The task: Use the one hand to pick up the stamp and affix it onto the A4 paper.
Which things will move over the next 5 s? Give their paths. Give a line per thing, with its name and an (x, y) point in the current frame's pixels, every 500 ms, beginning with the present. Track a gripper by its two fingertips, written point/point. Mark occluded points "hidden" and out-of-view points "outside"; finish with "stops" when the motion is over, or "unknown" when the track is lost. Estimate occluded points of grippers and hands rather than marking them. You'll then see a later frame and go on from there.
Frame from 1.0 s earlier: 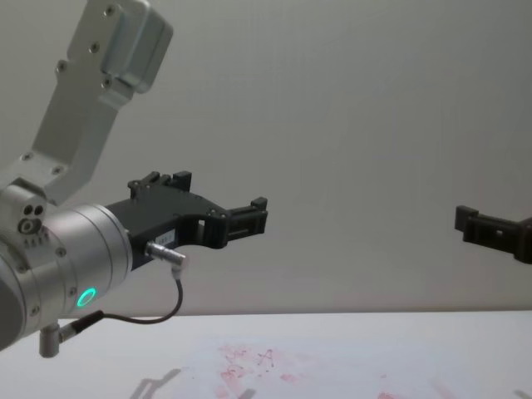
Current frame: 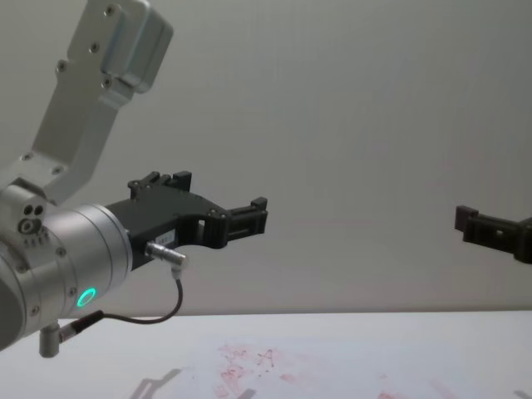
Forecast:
right gripper: (461, 218)/(530, 196) (487, 241)/(530, 219) (512, 264)/(530, 242) (530, 294)/(530, 271) outside outside outside outside outside (529, 381)/(530, 372) (485, 352)/(510, 344)

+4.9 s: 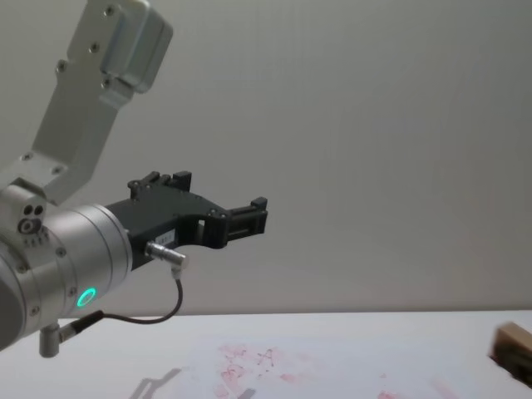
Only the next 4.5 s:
wooden stamp: (516, 352) (467, 352) (441, 390) (434, 390) (445, 364) (491, 316) hidden hidden hidden hidden
right gripper: (495, 352)/(520, 343) (446, 354)/(471, 346) (423, 391)/(447, 384) (417, 390)/(441, 383) (429, 362)/(452, 356) (471, 312)/(494, 306) outside outside outside outside

